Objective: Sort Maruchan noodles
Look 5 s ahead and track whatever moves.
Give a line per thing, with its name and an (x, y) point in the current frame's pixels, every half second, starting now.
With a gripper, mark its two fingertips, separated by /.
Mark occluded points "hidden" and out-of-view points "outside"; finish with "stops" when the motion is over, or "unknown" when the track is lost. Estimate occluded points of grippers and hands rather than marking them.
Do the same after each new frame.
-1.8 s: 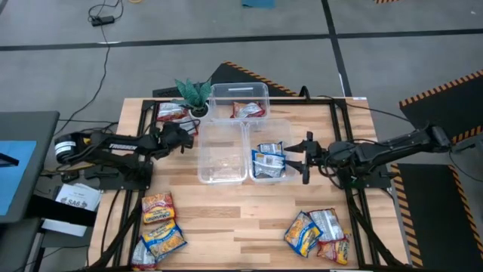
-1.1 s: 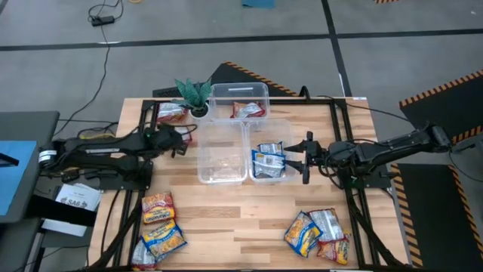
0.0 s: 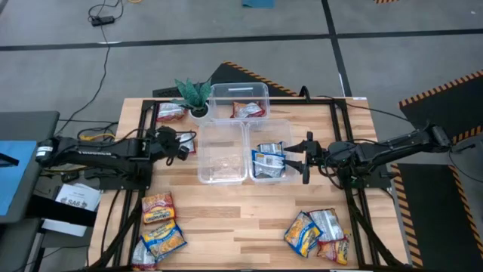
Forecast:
red and silver noodle packet: (182, 143) (180, 142) (178, 142) (177, 141) (183, 134) (189, 127) (212, 112) (234, 100) (232, 105) (229, 109) (229, 110)
robot's left gripper: (178, 136)/(181, 138) (182, 136)/(188, 141) (180, 137)/(186, 142) (178, 142)/(178, 142) (181, 132)/(181, 132) (186, 127)/(186, 127) (210, 106)/(210, 106) (233, 90)/(233, 90) (229, 86)/(234, 91) (215, 121)/(219, 127) (204, 147)/(207, 154)

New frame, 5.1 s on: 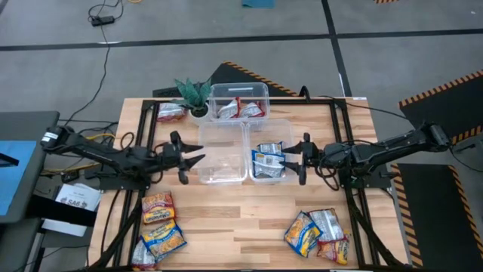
blue and yellow noodle packet: (303, 233) (303, 233) (303, 233) (303, 233) (303, 233) (303, 233) (296, 235) (298, 233) (302, 230) (303, 223) (302, 220)
red and silver noodle packet: (326, 225) (326, 225) (326, 225) (326, 225) (326, 225) (326, 225) (314, 221) (314, 219) (318, 217) (322, 213) (322, 211)
robot's right gripper: (279, 162)/(281, 150) (279, 165)/(279, 154) (304, 213)/(306, 203) (308, 226)/(313, 216) (305, 222)/(310, 212) (306, 220)/(308, 215) (294, 223)/(294, 223) (282, 214)/(282, 213) (297, 214)/(297, 213) (310, 205)/(310, 205) (302, 210)/(305, 201)

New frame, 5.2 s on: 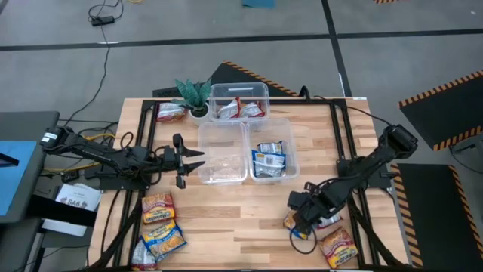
blue and yellow noodle packet: (301, 220) (301, 217) (301, 215) (297, 216) (292, 217) (290, 218) (289, 218) (288, 220) (287, 215) (275, 191) (268, 161)
robot's right gripper: (297, 217)/(300, 207) (299, 227)/(301, 217) (300, 224)/(301, 218) (299, 224)/(299, 224) (291, 216)/(291, 216) (295, 207)/(296, 203) (303, 213)/(305, 204) (301, 218)/(301, 209) (299, 217)/(299, 217) (282, 194)/(282, 194) (276, 154)/(276, 153)

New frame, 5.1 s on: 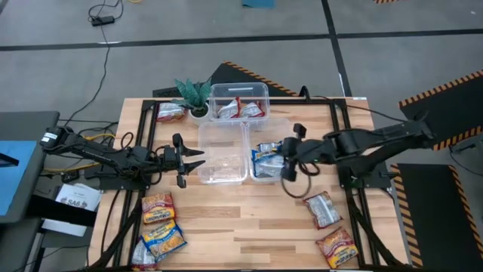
red and silver noodle packet: (171, 112) (171, 112) (171, 112) (171, 112) (171, 112) (171, 112) (171, 112) (171, 112) (171, 112) (172, 117) (174, 123)
blue and yellow noodle packet: (267, 155) (268, 145) stops
robot's left gripper: (204, 153)/(205, 160) (204, 152)/(205, 160) (204, 150)/(205, 157) (204, 150)/(205, 157) (204, 150)/(205, 157) (204, 150)/(205, 157) (189, 128)/(195, 132) (175, 115)/(181, 116) (174, 113)/(180, 114) (174, 116)/(178, 116) (176, 121)/(176, 121)
robot's right gripper: (273, 152)/(274, 150) (269, 138)/(273, 129) (289, 149)/(294, 137) (294, 160)/(300, 149) (281, 177)/(281, 162) (279, 165)/(280, 152) stops

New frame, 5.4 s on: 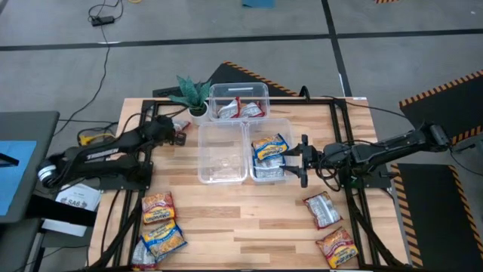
red and silver noodle packet: (175, 128) (179, 138) (182, 149) (186, 159) (186, 159) (185, 158) (184, 155) (199, 138) (219, 117) (227, 113) (232, 112)
robot's left gripper: (175, 129)/(175, 129) (180, 132)/(180, 132) (184, 131)/(184, 131) (185, 155)/(186, 158) (186, 159)/(188, 170) (184, 159)/(187, 170) (178, 158)/(179, 159) (178, 144)/(178, 144) (213, 125)/(213, 125) (231, 102)/(231, 102) (233, 98)/(237, 103)

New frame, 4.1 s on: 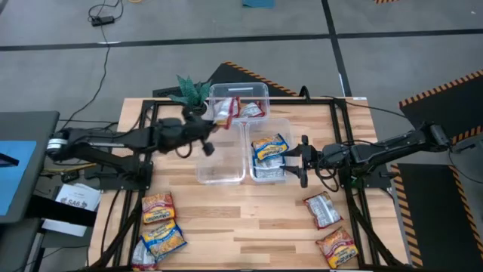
red and silver noodle packet: (223, 113) (228, 112) (232, 111) (237, 110) stops
red and silver noodle packet: (322, 210) (322, 210) (322, 210) (322, 210) (322, 210) (322, 210) (322, 210) (322, 210) (306, 204) (286, 197) (266, 190)
robot's left gripper: (220, 121)/(220, 121) (232, 101)/(232, 102) (232, 96)/(237, 103) (222, 111)/(227, 121) (210, 151)/(210, 162) stops
robot's right gripper: (280, 167)/(280, 154) (280, 166)/(280, 154) (279, 166)/(280, 154) (279, 166)/(280, 154) (279, 166)/(280, 154) (280, 170)/(279, 157) (310, 216)/(312, 206) (317, 214)/(322, 203) (318, 211)/(322, 201) (311, 219)/(311, 218) (274, 212)/(274, 212)

